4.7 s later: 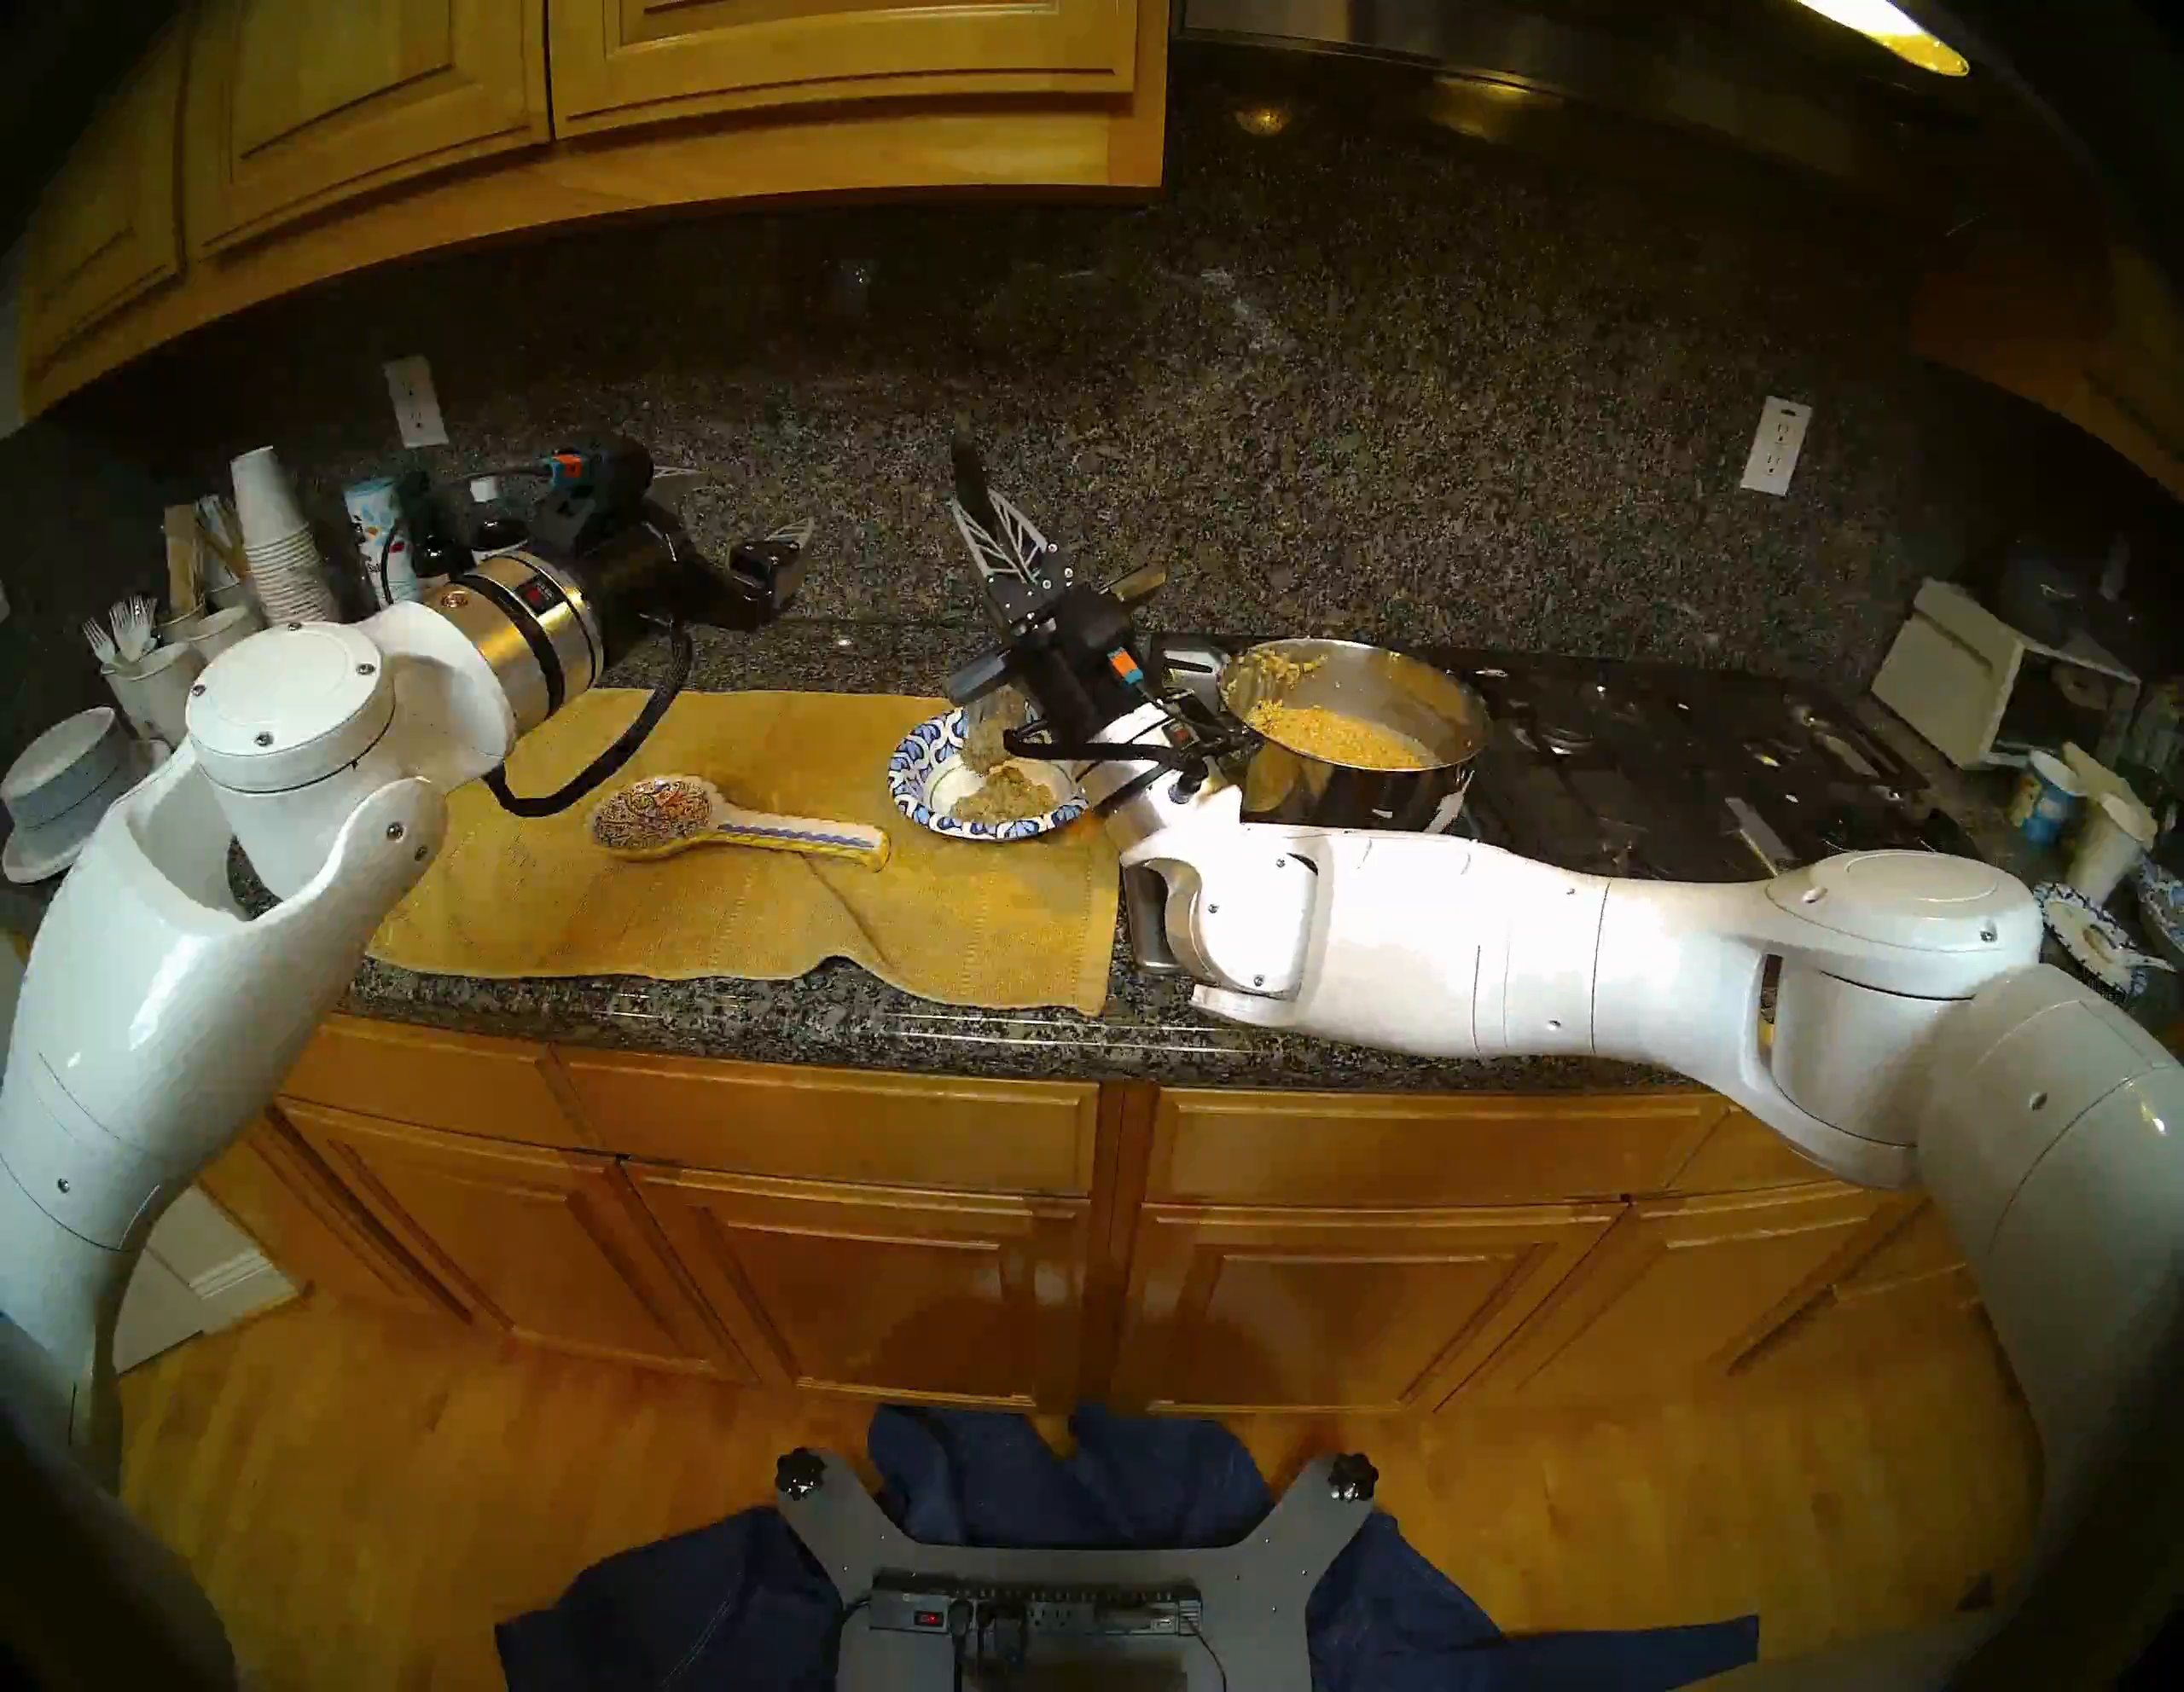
metal serving spoon with black handle: [979, 621] [979, 624] [979, 628] [979, 635] [977, 652] [976, 654] [980, 641] [990, 617] [1007, 582] [1027, 553] [1041, 563]
robot's right gripper: [1001, 556]/[997, 558] [1004, 600]/[1000, 602] [1014, 544]/[1010, 545] [1000, 570]/[996, 573] [996, 593]/[994, 595] [992, 588]/[988, 590] [996, 565]/[993, 567] [1009, 542]/[1006, 544] [1051, 457]/[1047, 457] [1099, 444]/[1095, 443] [1115, 448]/[1111, 447]

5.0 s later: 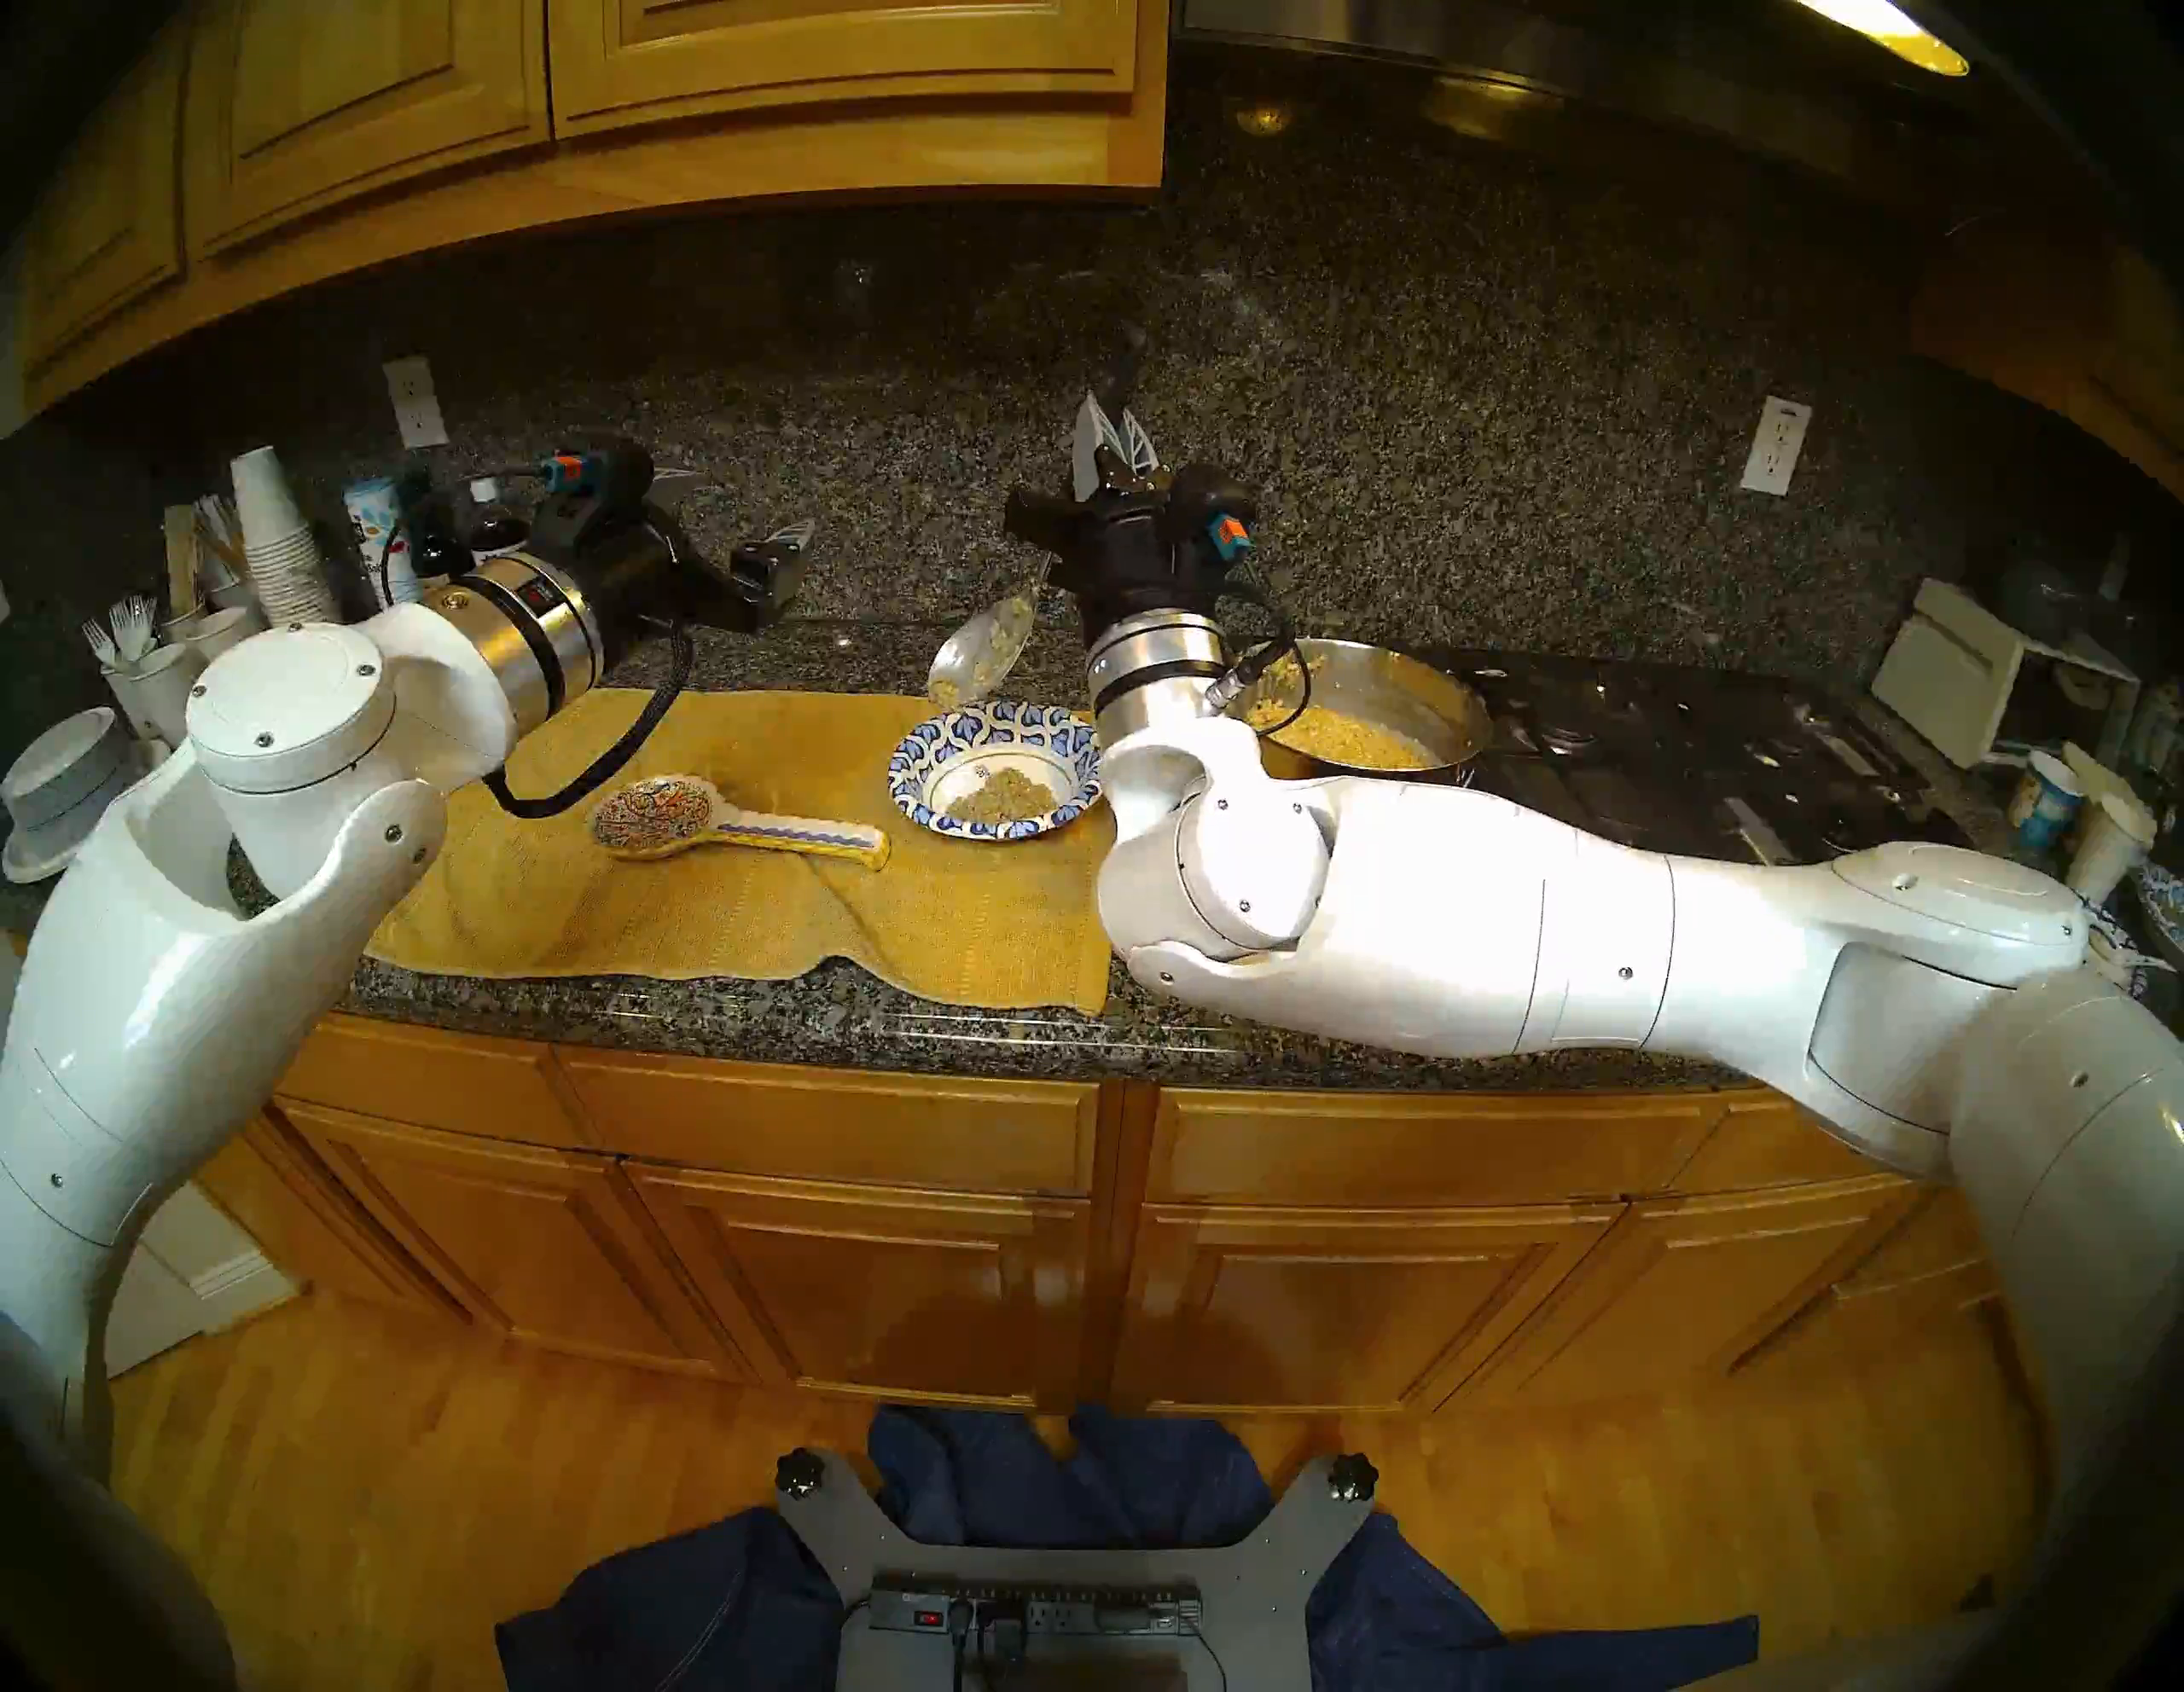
metal serving spoon with black handle: [1041, 563] [1164, 499] [1288, 434] [1402, 430] [1490, 515] [1505, 587] [1462, 601] [1398, 593] [1395, 607] [1392, 621] [1377, 627]
robot's right gripper: [1115, 448]/[1111, 447] [1179, 357]/[1176, 355] [1385, 286]/[1382, 284] [1524, 343]/[1522, 341] [1609, 441]/[1606, 439] [1603, 508]/[1600, 507] [1548, 515]/[1544, 514] [1457, 505]/[1453, 505] [1461, 515]/[1457, 515] [1446, 551]/[1443, 553] [1429, 554]/[1425, 555]

